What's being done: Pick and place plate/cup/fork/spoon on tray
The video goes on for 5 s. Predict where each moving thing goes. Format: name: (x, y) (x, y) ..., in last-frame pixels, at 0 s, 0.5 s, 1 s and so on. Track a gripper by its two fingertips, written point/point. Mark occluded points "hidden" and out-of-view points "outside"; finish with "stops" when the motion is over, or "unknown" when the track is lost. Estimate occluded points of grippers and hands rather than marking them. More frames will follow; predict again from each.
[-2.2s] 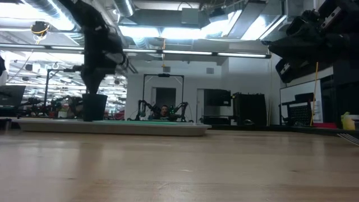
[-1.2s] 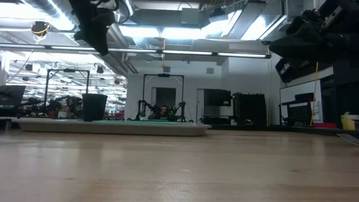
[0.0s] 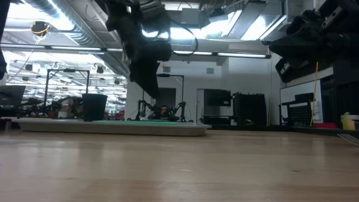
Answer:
green plate: (141, 123) (141, 123) (141, 123) (141, 123) (140, 123) (137, 123) (126, 122) (121, 122) stops
robot's left gripper: (155, 96)/(156, 95) (154, 97)/(155, 97) (154, 96)/(156, 97) (134, 114)/(137, 115) (124, 121)/(127, 122) (110, 124)/(112, 126) (83, 122)/(85, 125) (102, 114)/(104, 117) (98, 90)/(98, 92) (93, 69)/(91, 66) (99, 48)/(96, 45)
robot's right gripper: (272, 44)/(269, 47) (272, 44)/(270, 47) (272, 48)/(270, 52) (273, 51)/(271, 54) (273, 51)/(271, 54) (273, 51)/(271, 54) (273, 51)/(271, 54) (273, 51)/(271, 54) (274, 54)/(271, 58) (270, 56)/(268, 59) (270, 56)/(268, 59)

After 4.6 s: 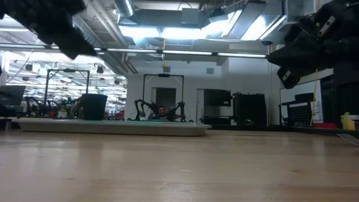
robot's left gripper: (97, 53)/(95, 50) (98, 51)/(95, 49) (94, 59)/(91, 57) (92, 67)/(89, 66) (93, 67)/(89, 66) (93, 66)/(89, 65) (95, 76)/(93, 75) (97, 56)/(96, 55) (96, 51)/(95, 49) (96, 51)/(95, 49) (85, 44)/(79, 42)
robot's right gripper: (270, 55)/(268, 59) (270, 56)/(268, 59) (269, 54)/(267, 57) (269, 53)/(267, 56) (269, 53)/(267, 56) (269, 53)/(267, 56) (270, 54)/(267, 57) (273, 67)/(271, 70) stops

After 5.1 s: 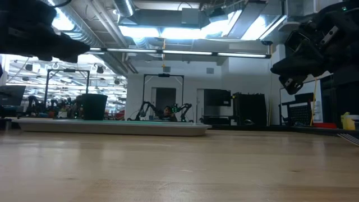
robot's left gripper: (89, 48)/(85, 46) (93, 51)/(90, 49) stops
robot's right gripper: (273, 67)/(271, 70) (273, 66)/(271, 69) (273, 67)/(271, 70) (265, 51)/(263, 55) outside (296, 34)/(298, 38) (353, 78)/(356, 80) outside outside outside outside

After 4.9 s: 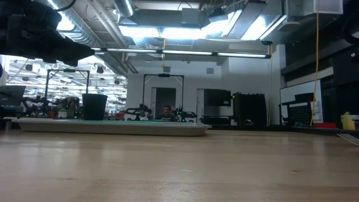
orange wooden spoon: hidden hidden hidden hidden (293, 76) (205, 96) (199, 109) (194, 121) hidden hidden hidden
robot's right gripper: outside outside outside outside (269, 64)/(272, 65) (192, 98)/(194, 99) (184, 118)/(187, 119) (184, 123)/(187, 123) (188, 126)/(195, 127) (189, 81)/(197, 82) (264, 63)/(276, 66)

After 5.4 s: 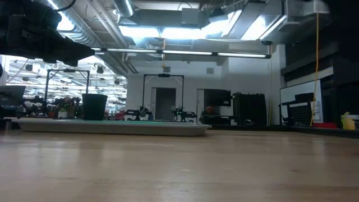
metal fork: hidden hidden hidden hidden hidden (318, 136) (219, 113) (177, 103) (174, 106) (173, 116) (176, 123)
robot's right gripper: (348, 58)/outside outside outside outside outside (328, 129)/(329, 129) (187, 102)/(187, 102) (180, 105)/(180, 106) (165, 102)/(166, 103) (172, 121)/(173, 121) (178, 126)/(179, 126)

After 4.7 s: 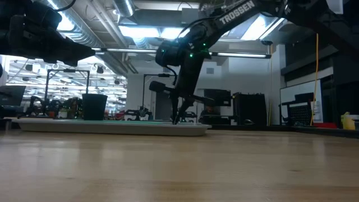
robot's right gripper: (173, 124)/(173, 124) (177, 126)/(178, 126) (178, 126)/(179, 126) (175, 125)/(181, 127) (165, 119)/(170, 120) (159, 119)/(164, 121) (158, 120)/(162, 123) (158, 122)/(162, 124) (166, 118)/(170, 120) (166, 122)/(167, 122) (164, 127)/(164, 127)

